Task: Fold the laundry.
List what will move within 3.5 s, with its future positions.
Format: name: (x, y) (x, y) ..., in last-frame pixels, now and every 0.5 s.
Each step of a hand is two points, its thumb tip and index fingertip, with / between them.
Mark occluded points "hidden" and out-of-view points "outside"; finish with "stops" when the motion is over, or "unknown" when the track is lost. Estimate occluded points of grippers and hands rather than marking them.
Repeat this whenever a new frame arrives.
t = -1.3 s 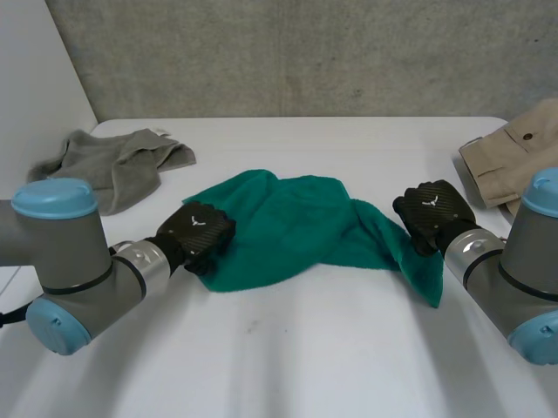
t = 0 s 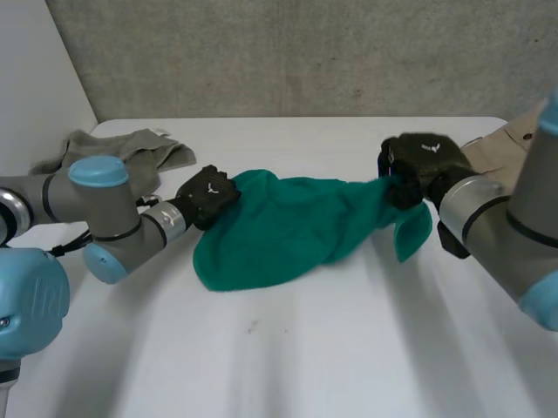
green towel: (301, 226) (291, 222) (281, 218) (263, 211) (243, 203) (222, 194) (235, 204) (264, 177)
left robot hand: (224, 214)/(239, 197) (205, 192)/(214, 174) (186, 169)/(190, 152) (191, 140)/(192, 121) (202, 108)/(201, 88) (203, 83)/(199, 62) (133, 124)/(130, 107) (126, 99)/(134, 87)
right robot hand: (391, 198)/(385, 177) (393, 187)/(389, 141) (395, 177)/(394, 106) (366, 201)/(366, 141) (329, 233)/(331, 194) (298, 259)/(298, 236) (412, 179)/(406, 161) (457, 117)/(447, 101)

